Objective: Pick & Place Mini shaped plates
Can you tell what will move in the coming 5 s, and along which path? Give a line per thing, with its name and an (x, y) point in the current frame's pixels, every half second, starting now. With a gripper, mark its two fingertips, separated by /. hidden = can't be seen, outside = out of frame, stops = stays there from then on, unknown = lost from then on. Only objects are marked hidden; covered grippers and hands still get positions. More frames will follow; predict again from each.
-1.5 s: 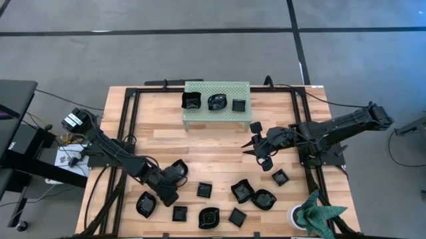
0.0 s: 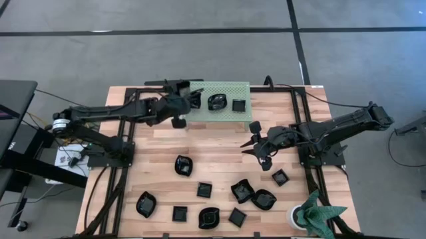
black wavy square dish: (242, 191) (242, 191) (242, 191) (242, 191) (242, 191) (242, 191) (238, 184) (231, 170) (227, 163) (226, 162) (220, 149)
robot's left gripper: (186, 100)/(186, 100) (193, 105)/(193, 105) (193, 102)/(193, 105) (200, 113)/(201, 118) (202, 123)/(203, 128) (202, 123)/(203, 128) (205, 135)/(205, 141) (218, 166)/(217, 172) (223, 163)/(221, 171) (222, 167)/(221, 173) (221, 171)/(221, 171)
robot's right gripper: (242, 152)/(240, 148) (242, 152)/(240, 148) (242, 152)/(240, 148) (240, 159)/(239, 155) (249, 198)/(245, 192) (250, 202)/(247, 196) (247, 194)/(247, 193) (236, 173)/(236, 173) (234, 170)/(234, 170) (231, 170)/(231, 170) (230, 169)/(228, 167)

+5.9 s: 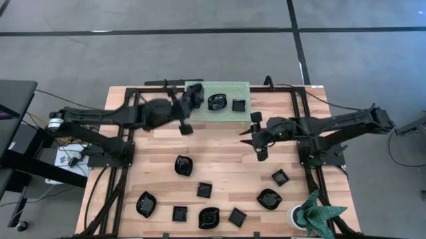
black leaf-shaped dish: (184, 165) (184, 165) (184, 165) (184, 165) (184, 165) (184, 166) (184, 166) (184, 167) (183, 168) (188, 167) (193, 165)
robot's left gripper: (198, 104)/(198, 104) (198, 101)/(198, 102) (194, 100)/(194, 101) (198, 105)/(199, 108) (208, 148)/(208, 152) (186, 170)/(186, 173) (182, 171)/(182, 175) (183, 173)/(182, 176) (184, 177)/(184, 181) (185, 175)/(185, 178) (187, 172)/(187, 175)

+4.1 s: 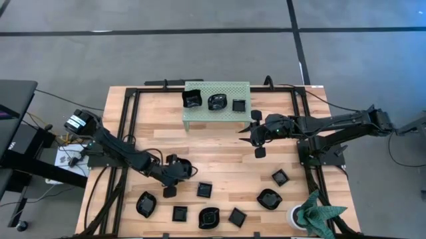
black leaf-shaped dish: (183, 168) (189, 167) (194, 165) (200, 164) (204, 165) (207, 165) (209, 163) (210, 162) (216, 158) (224, 134) (223, 113)
robot's left gripper: (184, 177)/(184, 181) (186, 174)/(186, 177) (187, 173)/(187, 174) (204, 168)/(204, 168) (208, 171)/(208, 171) (208, 171)/(208, 172) (208, 171)/(208, 171) (209, 168)/(209, 169) (209, 162)/(209, 166) (209, 159)/(209, 163) (210, 159)/(210, 163)
robot's right gripper: (239, 138)/(239, 133) (239, 138)/(239, 133) (239, 138)/(239, 133) (230, 147)/(229, 141) (221, 159)/(218, 154) (218, 167)/(214, 162) (219, 168)/(216, 163) (218, 166)/(217, 165) (219, 166)/(219, 166) (233, 151)/(233, 151) (224, 113)/(224, 113)

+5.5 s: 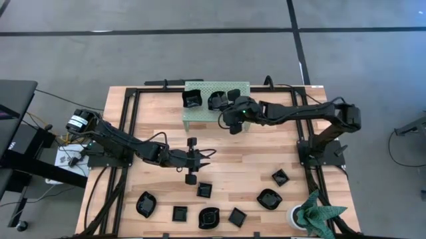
small black square plate: (204, 190) (204, 190) (204, 190) (204, 190) (204, 190) (204, 190) (204, 190) (204, 190) (204, 190) (207, 177) (211, 166)
robot's left gripper: (210, 159)/(210, 163) (210, 159)/(210, 163) (210, 159)/(210, 163) (210, 169)/(209, 174) (206, 181)/(206, 184) (200, 191)/(201, 194) (195, 184)/(197, 186) (197, 185)/(199, 187) (200, 187)/(201, 188) (206, 173)/(207, 173) (210, 154)/(210, 154)
robot's right gripper: (220, 109)/(220, 109) (220, 109)/(220, 108) (219, 112)/(219, 107) (232, 137)/(231, 132) (248, 147)/(247, 141) (247, 150)/(246, 144) (247, 150)/(246, 144) (247, 150)/(246, 144) (247, 149)/(246, 144) (236, 161)/(234, 156) (225, 174)/(219, 166)

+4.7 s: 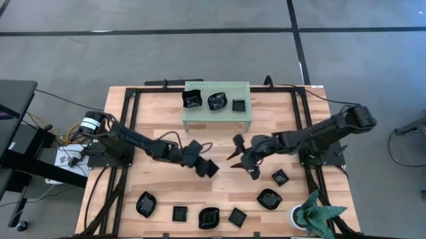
small black square plate: (210, 169) (211, 164) (212, 159) (213, 157) (212, 156) (219, 155) (230, 132) (240, 108) stops
robot's left gripper: (208, 163)/(208, 163) (210, 151)/(211, 151) (209, 151)/(210, 152) (211, 152)/(211, 152) (212, 150)/(212, 150) (211, 148)/(213, 149) (211, 148)/(213, 150) (212, 148)/(214, 151) (212, 149)/(214, 151) (212, 150)/(214, 153) (212, 161)/(213, 164)
robot's right gripper: (230, 168)/(227, 161) (220, 167)/(216, 161) (219, 168)/(216, 163) (216, 161)/(214, 156) (215, 159)/(215, 157) (219, 163)/(219, 161) (238, 136)/(237, 135) (240, 113)/(240, 111) (240, 108)/(241, 105) (239, 115)/(239, 107) (235, 152)/(232, 143)

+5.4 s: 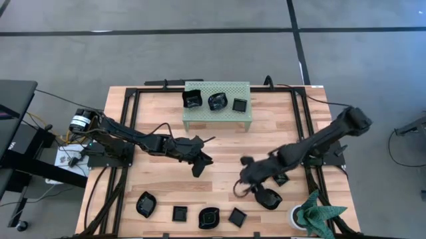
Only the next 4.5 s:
small black square plate: (238, 217) (238, 217) (238, 217) (238, 217) (240, 209) (242, 161) (241, 115) (241, 105) stops
robot's right gripper: (243, 192)/(240, 184) (242, 208)/(240, 202) (240, 212)/(239, 207) (238, 214)/(237, 209) (235, 208)/(235, 207) (241, 158)/(241, 158) (245, 102)/(245, 102) (242, 97)/(242, 97) (240, 100)/(240, 100) (240, 101)/(241, 98)

